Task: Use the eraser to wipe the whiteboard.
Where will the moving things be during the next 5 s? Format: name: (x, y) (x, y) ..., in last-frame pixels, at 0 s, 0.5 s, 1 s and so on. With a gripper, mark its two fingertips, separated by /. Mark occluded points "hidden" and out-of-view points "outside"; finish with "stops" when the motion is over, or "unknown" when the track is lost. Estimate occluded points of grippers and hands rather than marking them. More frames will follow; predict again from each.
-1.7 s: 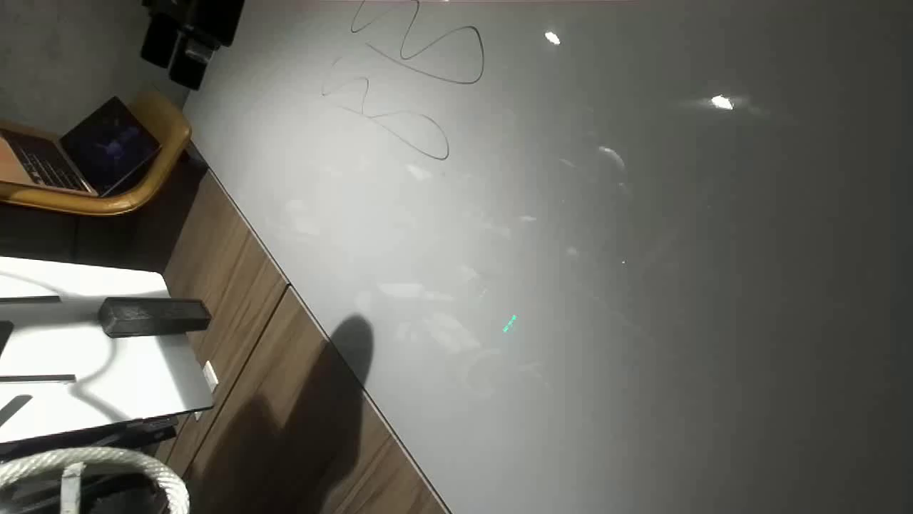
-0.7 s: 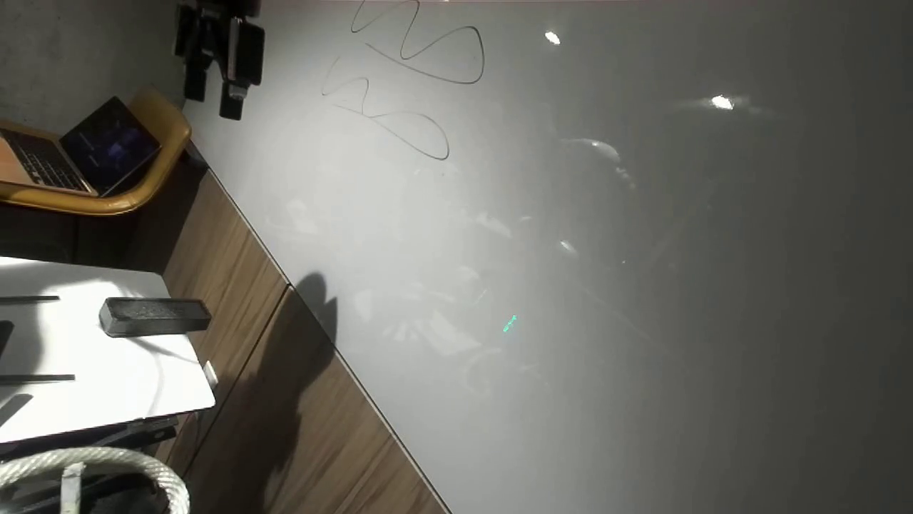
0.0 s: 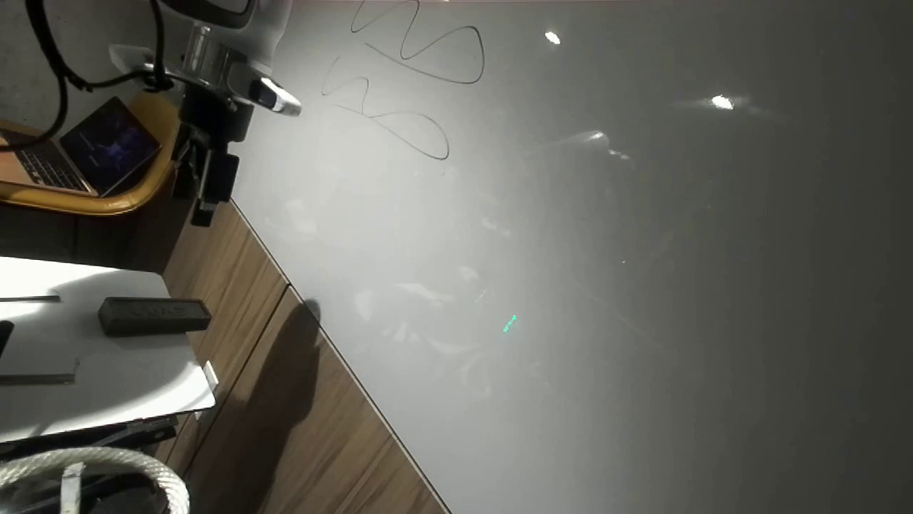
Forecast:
black rectangular eraser: (154, 317) (154, 317) (154, 317) (154, 317) (154, 317) (154, 317) (195, 276) (255, 213) (327, 121) (379, 29) (394, 7)
gripper: (201, 224)/(182, 200) (191, 263)/(167, 236) (182, 300)/(158, 270) (176, 318)/(152, 285) (168, 323)/(142, 291) (166, 327)/(142, 298) (162, 325)/(148, 307) (239, 245)/(220, 234) (341, 123)/(320, 121) (395, 19)/(374, 24) (415, 1)/(395, 8)

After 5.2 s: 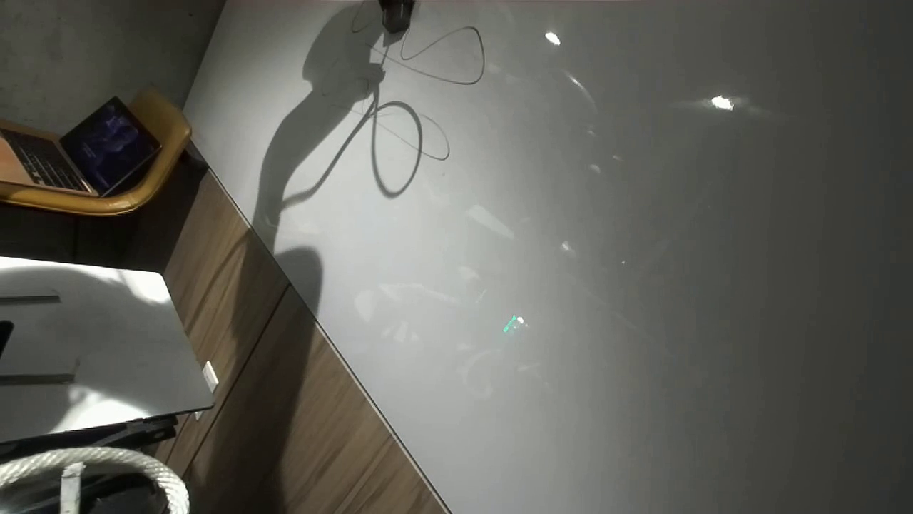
black rectangular eraser: (397, 9) (356, 14) (328, 36) (341, 46) (388, 56) (458, 70) (526, 65) (505, 55) (488, 74) (459, 48) (417, 34)
gripper: (409, 3)/(389, 10) (365, 13)/(347, 16) (338, 39)/(320, 42) (350, 48)/(332, 53) (396, 49)/(378, 58) (469, 65)/(450, 80) (546, 56)/(522, 67) (509, 61)/(491, 59) (492, 87)/(475, 81) (463, 56)/(446, 54) (424, 38)/(405, 38)

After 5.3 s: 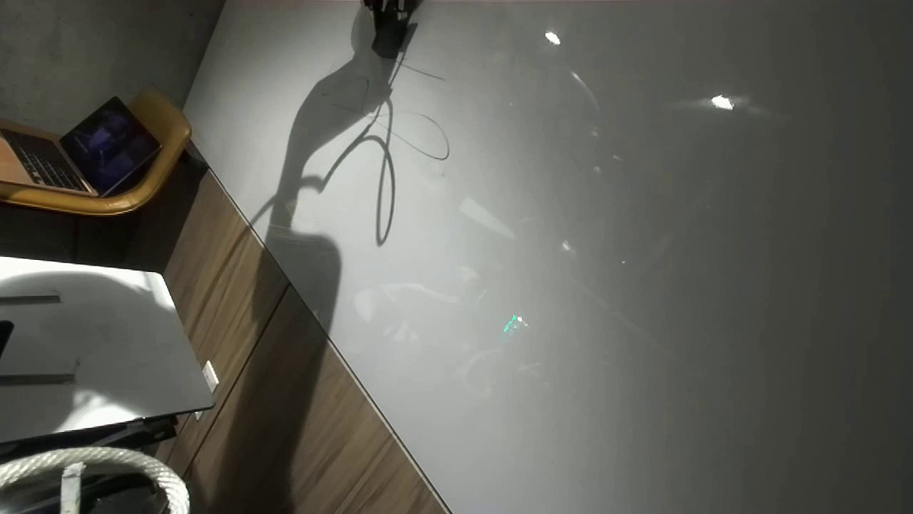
black rectangular eraser: (394, 27) (360, 42) (373, 51) (422, 66) (445, 81) (430, 91) (416, 102) (386, 96) (351, 86) (321, 84) (297, 86)
gripper: (401, 35)/(383, 34) (367, 51)/(350, 48) (378, 58)/(360, 58) (430, 67)/(411, 71) (486, 118)/(465, 121) (457, 165)/(439, 164) (434, 124)/(416, 125) (396, 103)/(379, 104) (360, 92)/(343, 92) (324, 87)/(307, 84) (304, 94)/(287, 91)

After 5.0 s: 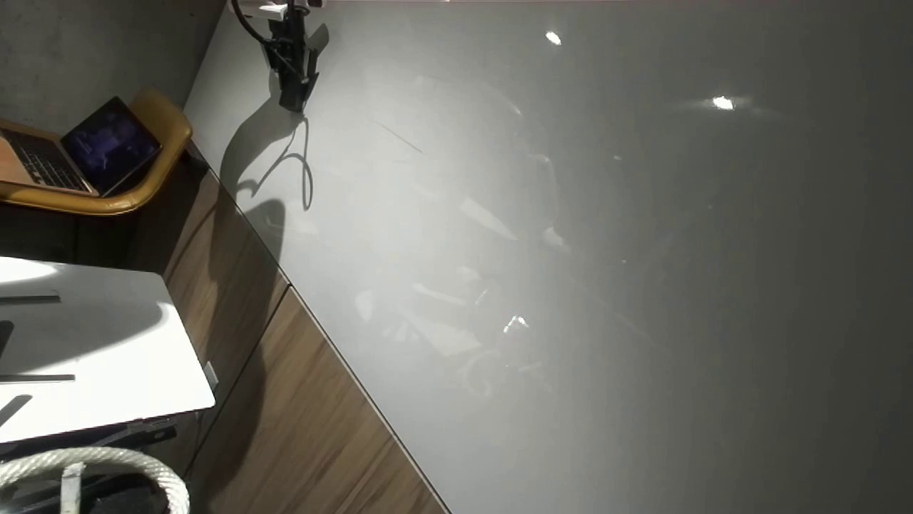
black rectangular eraser: (297, 86) (303, 87) (322, 86) (342, 91) (362, 120) (385, 147) (449, 143) (399, 155) (376, 143) (355, 129) (342, 120)
gripper: (304, 94)/(287, 91) (310, 97)/(294, 94) (332, 92)/(316, 91) (348, 91)/(334, 92) (363, 114)/(350, 120) (395, 151)/(380, 156) (457, 152)/(437, 151) (402, 172)/(385, 162) (374, 134)/(357, 126) (351, 109)/(332, 102) (351, 127)/(330, 126)

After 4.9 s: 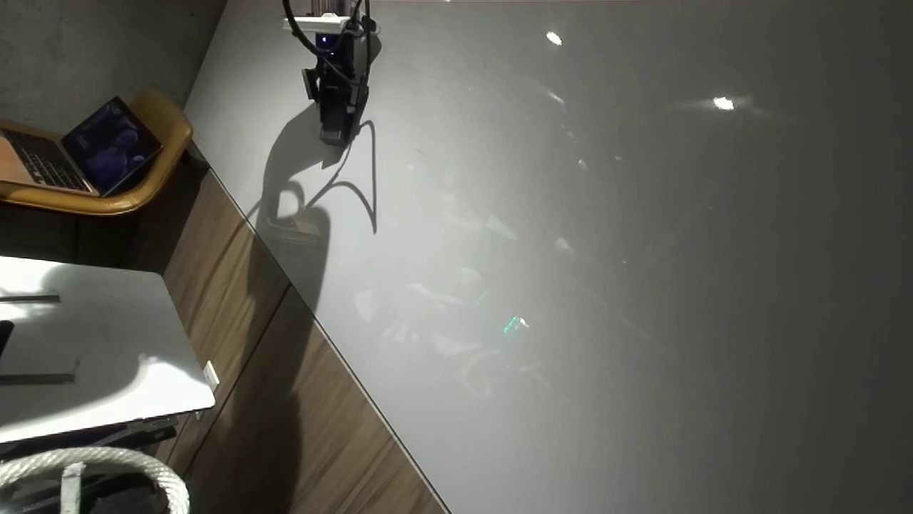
black rectangular eraser: (337, 117) (386, 143) (392, 163) (317, 173) (252, 215) (187, 257) (151, 290) (155, 306) (152, 308) (143, 316) (148, 317)
gripper: (346, 125)/(327, 123) (402, 143)/(380, 146) (441, 185)/(420, 185) (292, 161)/(275, 153) (179, 232)/(164, 221) (150, 279)/(136, 263) (158, 305)/(145, 287) (161, 320)/(148, 302) (157, 321)/(144, 303) (146, 329)/(134, 309) (155, 335)/(136, 305)

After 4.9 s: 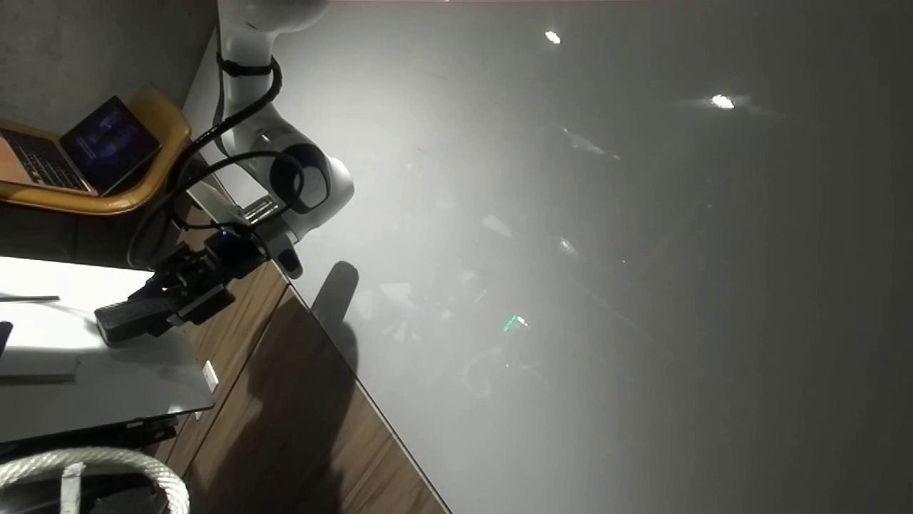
gripper: (151, 334)/(135, 307) (161, 338)/(139, 304) (159, 332)/(141, 296) (142, 323)/(128, 285) (145, 320)/(130, 283) (177, 287)/(155, 256) (242, 220)/(214, 198) (266, 176)/(235, 161) (274, 130)/(239, 117) (265, 111)/(228, 98) (265, 111)/(228, 98)

